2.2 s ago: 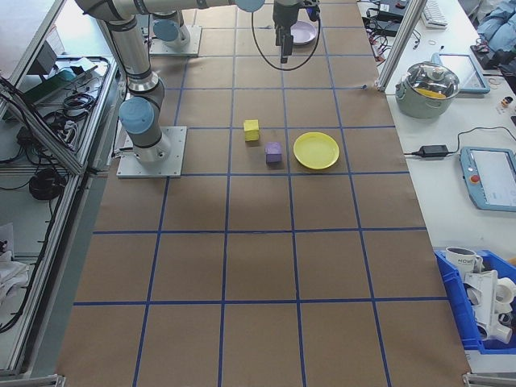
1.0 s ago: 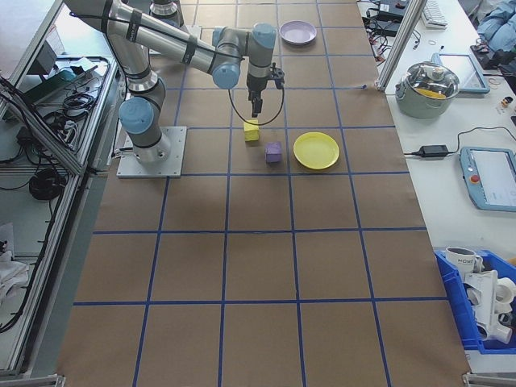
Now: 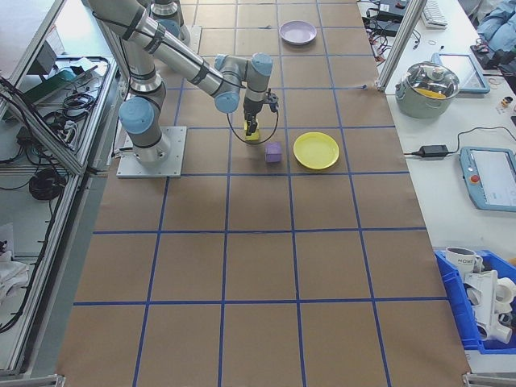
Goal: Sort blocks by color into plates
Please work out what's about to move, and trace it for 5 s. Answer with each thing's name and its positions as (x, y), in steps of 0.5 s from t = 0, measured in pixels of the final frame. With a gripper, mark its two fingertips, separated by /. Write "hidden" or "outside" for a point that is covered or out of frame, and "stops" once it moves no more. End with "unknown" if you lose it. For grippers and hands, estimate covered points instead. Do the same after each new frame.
yellow block: (252, 131) (278, 136) (305, 140) (319, 145) (323, 150) stops
purple block: (273, 152) (273, 152) (273, 152) (273, 152) (273, 152) (273, 152) (273, 143) (271, 121) (267, 98) (264, 74) (263, 70)
left gripper: (251, 135)/(252, 128) (277, 140)/(278, 132) (303, 144)/(304, 137) (314, 148)/(316, 141) (314, 151)/(318, 145) (291, 155)/(295, 149) (274, 149)/(277, 141) (272, 126)/(273, 119) (268, 102)/(269, 95) (265, 77)/(265, 71) (272, 70)/(272, 64)

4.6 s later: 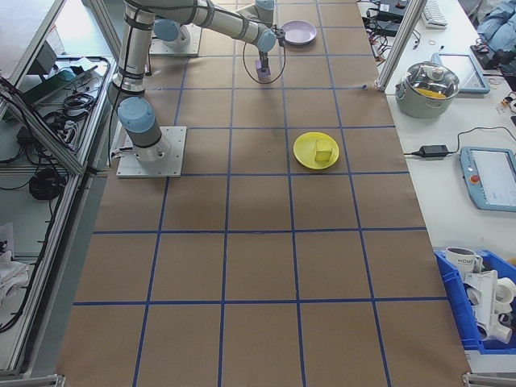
purple block: (263, 69) (263, 70) (264, 70) (264, 70) (264, 70) (264, 70) (264, 70) (274, 59) (284, 46) (295, 34) (301, 32)
left gripper: (264, 72)/(264, 65) (274, 69)/(274, 63) (277, 71)/(277, 65) (278, 74)/(279, 69) (279, 78)/(280, 72) (277, 76)/(277, 71) (274, 74)/(274, 69) stops
right gripper: outside outside outside outside (263, 52)/(265, 48) (262, 56)/(265, 52) (261, 59)/(264, 55) (271, 51)/(274, 47) (282, 42)/(284, 38) (293, 33)/(294, 28) (298, 24)/(300, 20)

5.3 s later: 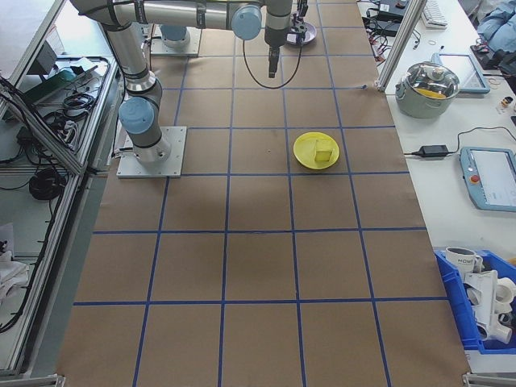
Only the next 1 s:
right gripper: (302, 18)/(303, 14) (301, 9)/(302, 6) (300, 3)/(302, 1)

